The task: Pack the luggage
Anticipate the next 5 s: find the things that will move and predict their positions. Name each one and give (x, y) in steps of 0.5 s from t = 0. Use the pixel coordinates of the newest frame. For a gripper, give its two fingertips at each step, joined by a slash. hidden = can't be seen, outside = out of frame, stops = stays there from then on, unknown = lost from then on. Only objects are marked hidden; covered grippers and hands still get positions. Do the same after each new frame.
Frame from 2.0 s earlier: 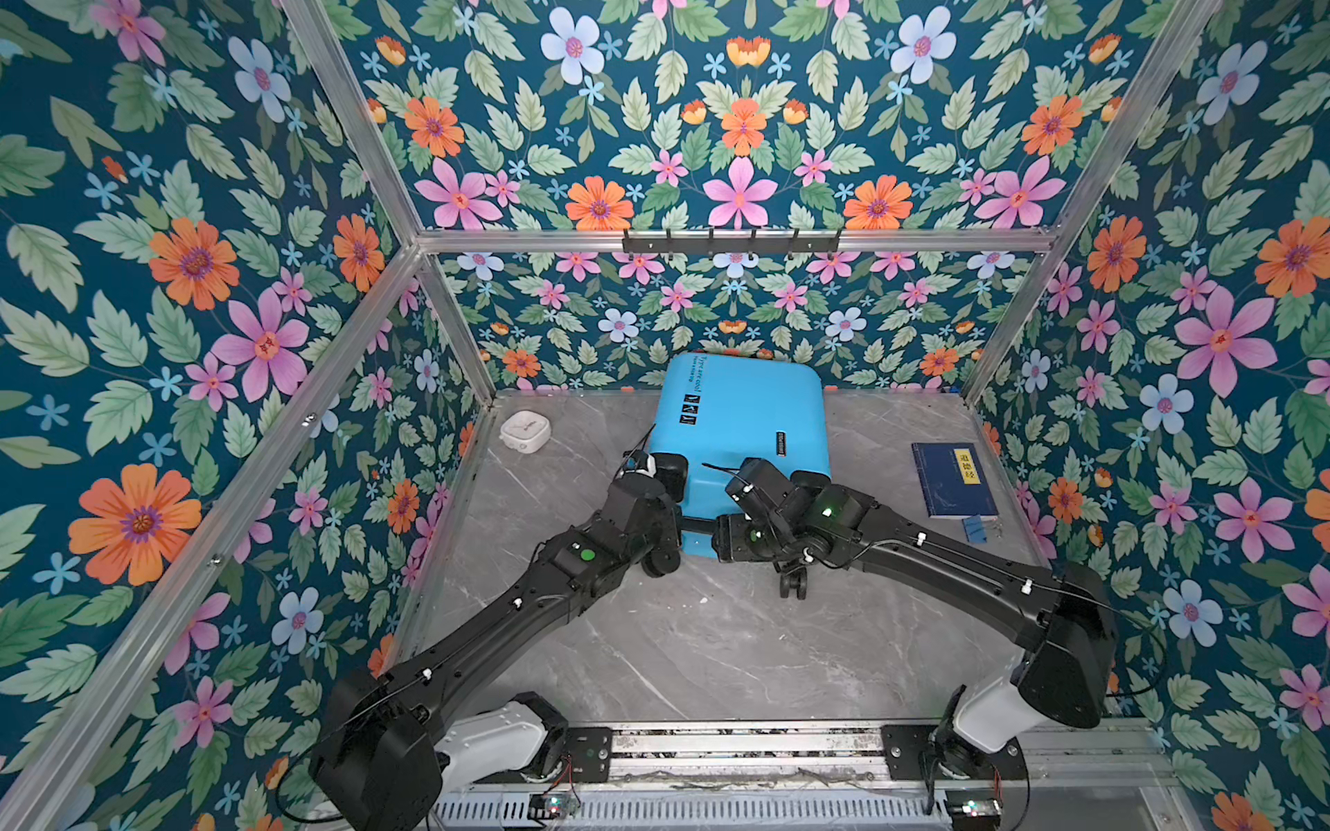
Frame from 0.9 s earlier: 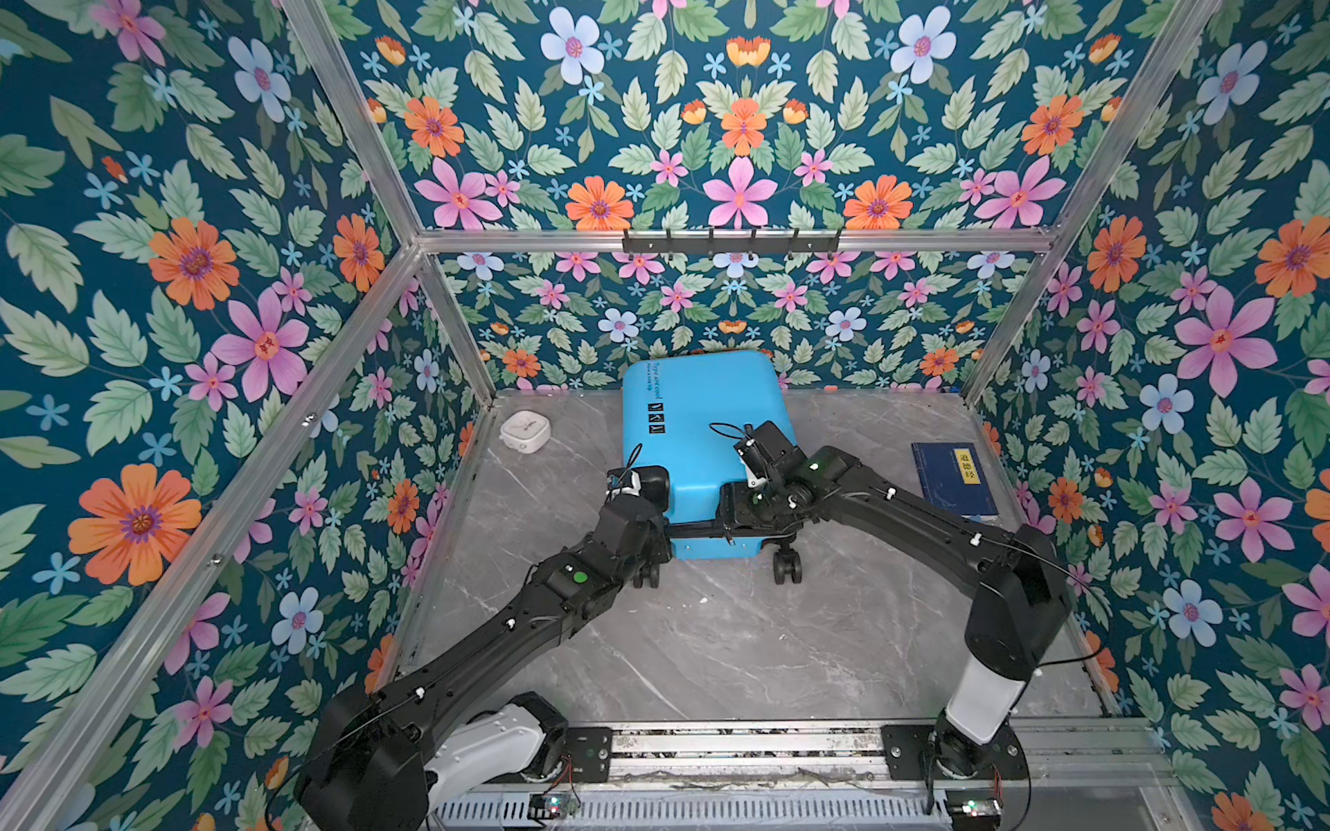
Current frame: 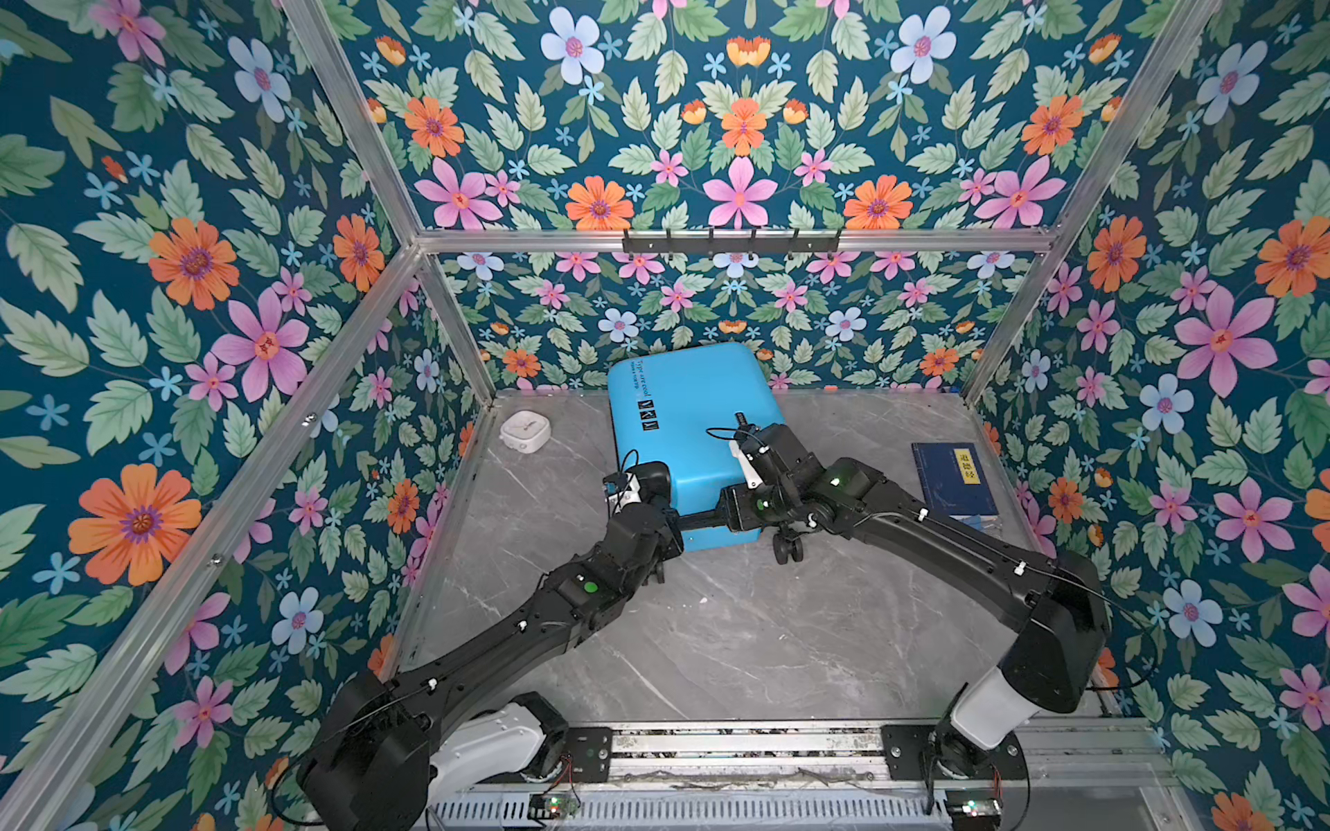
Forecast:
robot's right gripper: (719, 509)/(750, 502) (717, 526)/(741, 521) (724, 523)/(745, 519) (748, 526)/(789, 518) (718, 556)/(752, 544) (726, 531)/(752, 523) (722, 524)/(743, 518) (727, 518)/(733, 516) (735, 517)/(736, 517) (730, 533)/(749, 526) (706, 526)/(727, 516)

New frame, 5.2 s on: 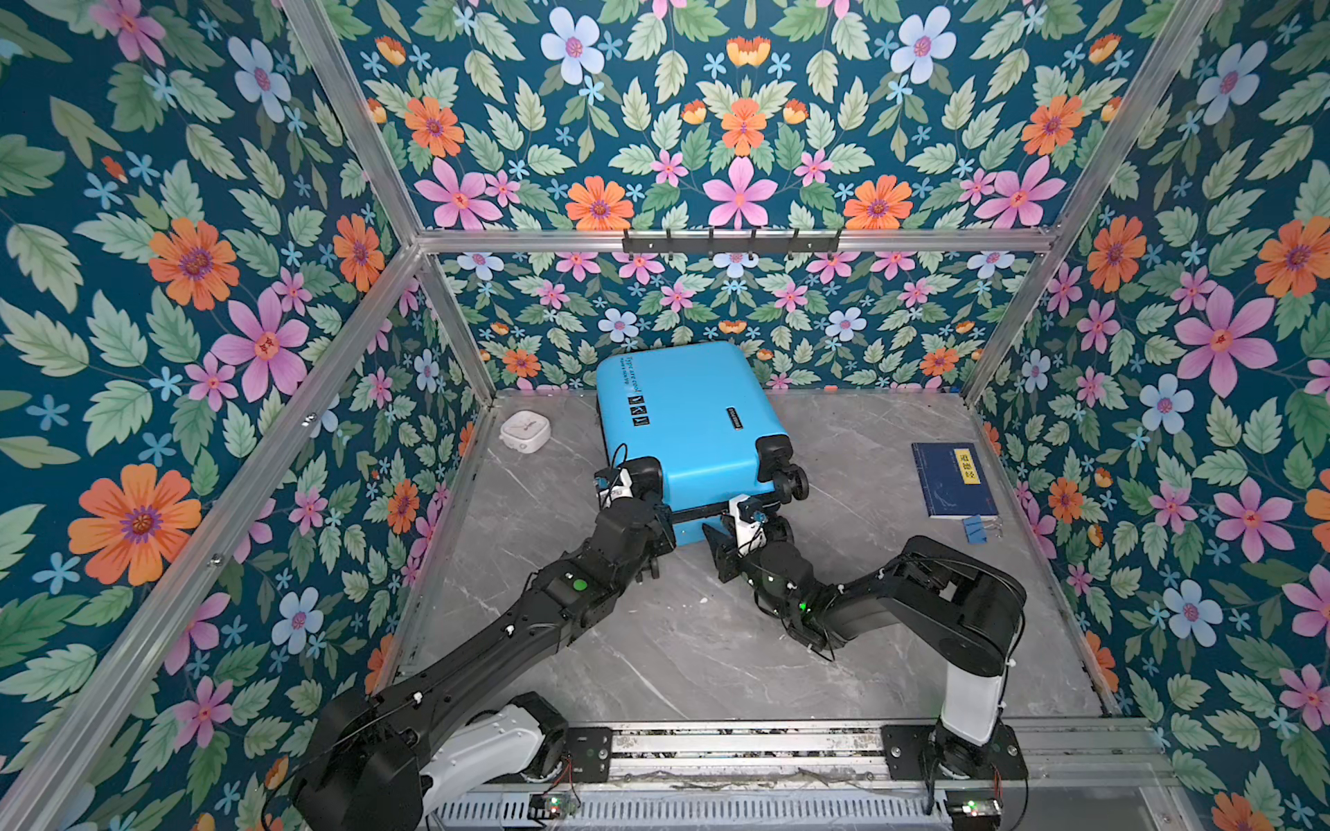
robot's left gripper: (654, 518)/(674, 511) (655, 518)/(674, 512) (655, 519)/(674, 512) (654, 517)/(673, 510) (657, 518)/(676, 512) (651, 516)/(669, 508) (649, 514)/(667, 506) (645, 514)/(663, 506) (641, 519)/(660, 511) (623, 510)/(665, 495) (649, 487)/(704, 481)
robot's right gripper: (706, 524)/(723, 516) (717, 518)/(725, 515) (726, 515)/(729, 514) (723, 512)/(723, 511) (734, 516)/(734, 516) (766, 511)/(767, 510) (788, 502)/(789, 502) (793, 487)/(793, 487) (780, 463)/(781, 463) (774, 456)/(775, 455) (779, 466)/(779, 466)

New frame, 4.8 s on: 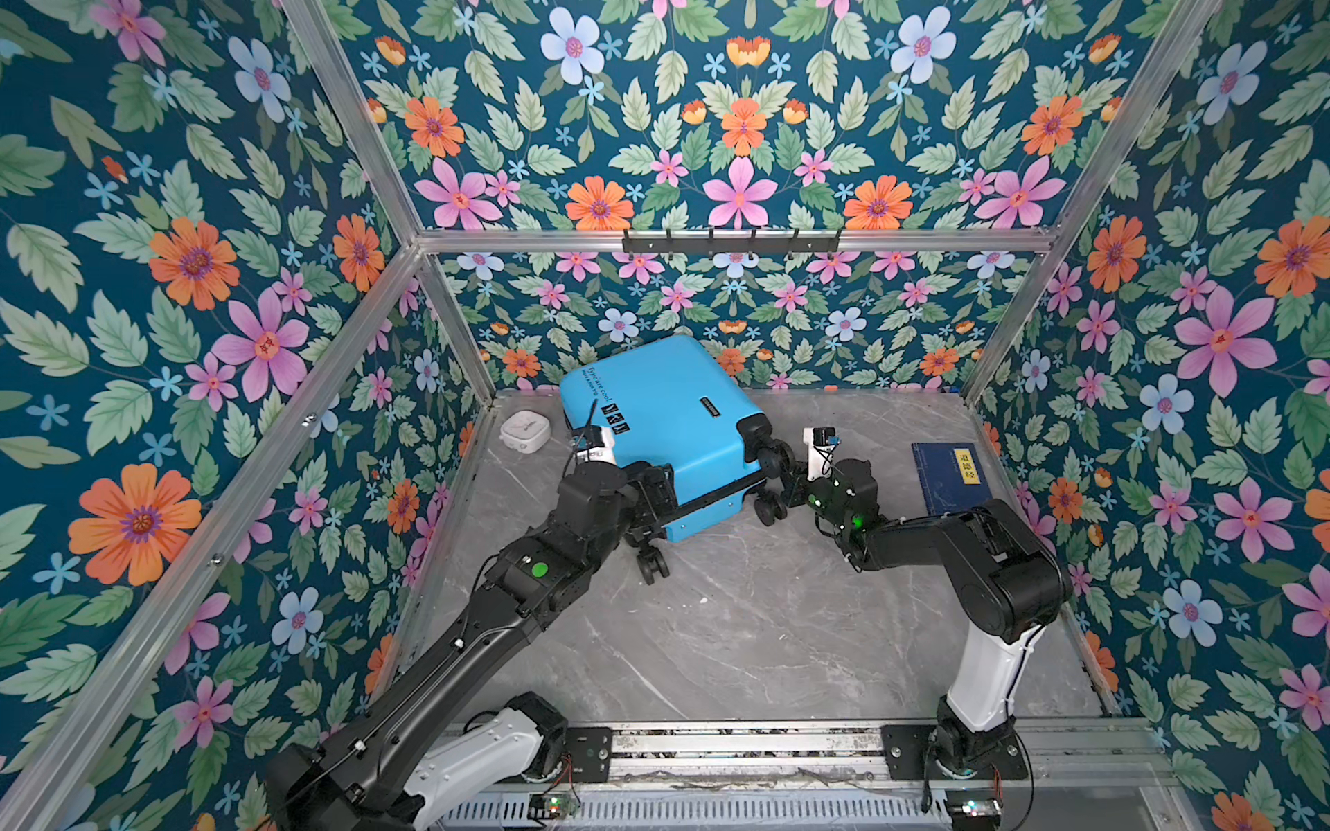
blue hard-shell suitcase: (667, 436) (663, 443) (643, 443) (640, 443) (637, 442) (637, 440) (642, 438) (646, 443) (657, 451) (666, 455) (675, 459)
robot's left gripper: (621, 485)/(674, 472) (693, 488)/(748, 486) (725, 506)/(777, 496) (700, 511)/(754, 500) (708, 507)/(760, 499) (723, 503)/(740, 501) (722, 506)/(742, 505) (721, 519)/(742, 519) (725, 535)/(746, 536) (731, 546)/(751, 548) (728, 558)/(748, 561)
robot's right gripper: (777, 460)/(778, 460) (772, 479)/(773, 479) (743, 502)/(744, 502) (740, 502)/(740, 501) (738, 498)/(739, 498) (736, 497)/(737, 497) (740, 494)/(740, 494) (743, 492)/(744, 492) (749, 488)/(750, 487) (759, 484)/(760, 483) (767, 481)/(768, 481)

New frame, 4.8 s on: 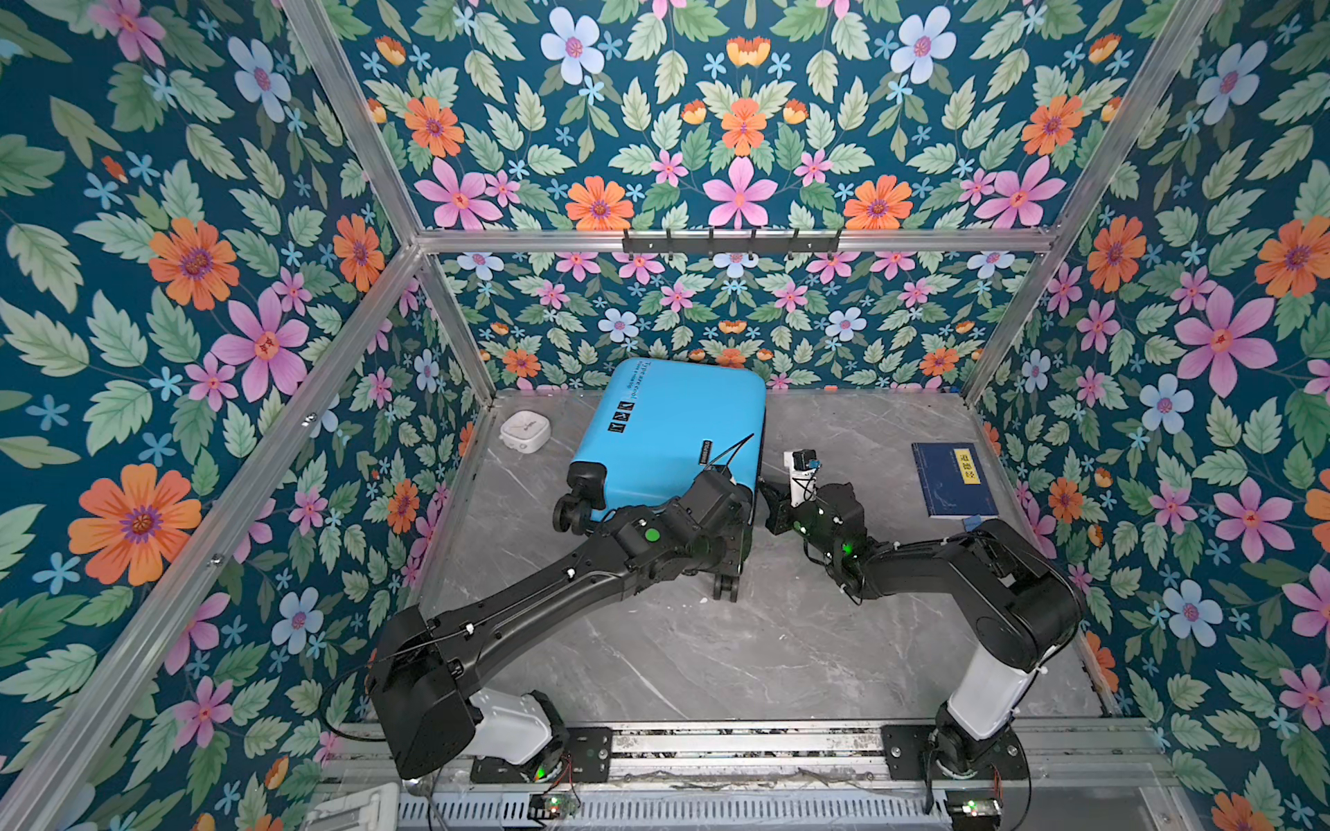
blue hard-shell suitcase: (671, 457) (680, 461) (688, 464) (691, 466) (696, 470) (698, 474) (691, 471) (685, 470) (680, 472) stops
robot's left gripper: (729, 552)/(750, 555) (729, 564)/(750, 568) (732, 570)/(752, 575) (733, 576)/(753, 582) (733, 585)/(753, 592) (732, 590)/(751, 597) (707, 582)/(727, 590) (682, 583)/(702, 591) (672, 585)/(692, 592) stops
robot's right gripper: (763, 483)/(764, 482) (772, 479)/(773, 479) (782, 473)/(783, 473) (795, 462)/(795, 462) (815, 443)/(816, 443) (819, 457)/(822, 457) (799, 480)/(813, 476) (785, 489)/(801, 478) (773, 490)/(785, 479) (771, 488)/(775, 485) (774, 483)/(775, 483)

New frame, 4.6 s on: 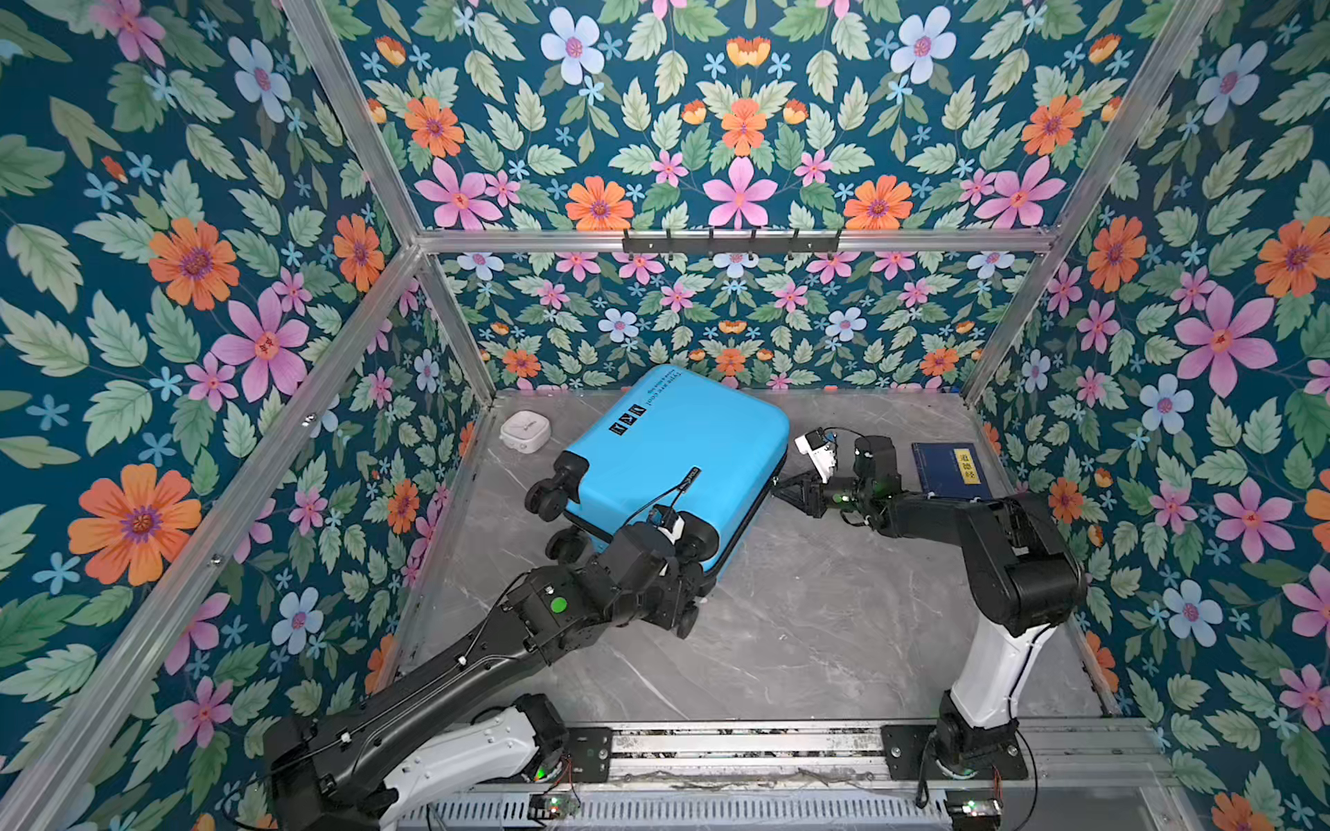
robot's left gripper: (671, 585)/(691, 591) (671, 584)/(691, 590) (672, 583)/(692, 590) (674, 585)/(695, 592) (680, 581)/(699, 587) (680, 584)/(700, 591) (638, 571)/(688, 582) (583, 548)/(632, 540) (573, 548)/(611, 530) (570, 539)/(599, 516) (573, 537)/(601, 515)
robot's right gripper: (772, 489)/(775, 486) (774, 482)/(775, 482) (784, 474)/(784, 474) (791, 452)/(792, 452) (775, 433)/(775, 433) (785, 441)/(785, 441) (804, 452)/(804, 452) (809, 465)/(836, 465) (823, 418)/(852, 431) (800, 411)/(819, 431) (792, 423)/(802, 443)

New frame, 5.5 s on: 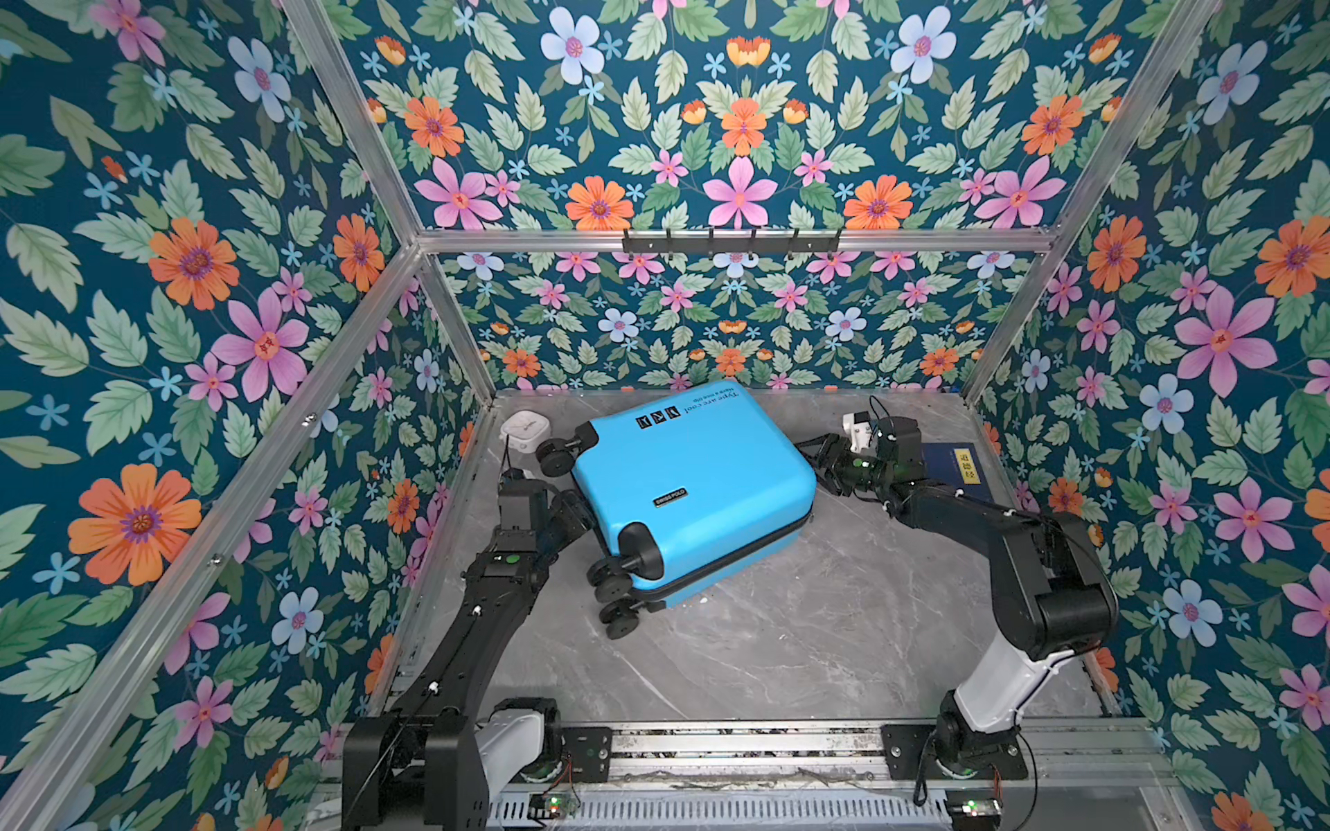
blue hard-shell suitcase: (692, 492) (719, 498) (747, 503) (767, 507) (767, 507) (767, 507) (770, 505) (766, 501) (758, 493) (758, 482) (764, 470)
robot's left gripper: (566, 524)/(595, 503) (573, 515)/(602, 497) (623, 463)/(646, 449) (646, 424)/(669, 412) (576, 462)/(611, 452) (604, 579)/(635, 569) (659, 583)/(685, 571) (666, 561)/(694, 549) (657, 541)/(689, 530) (646, 510)/(678, 499) (655, 485)/(687, 477)
robot's right gripper: (792, 448)/(802, 465) (810, 497)/(829, 514) (849, 536)/(891, 563) (878, 559)/(921, 583) (899, 519)/(945, 552) (892, 433)/(916, 467) (855, 422)/(870, 454) (849, 435)/(863, 462) (847, 450)/(861, 475) (843, 475)/(861, 500) (850, 476)/(871, 503)

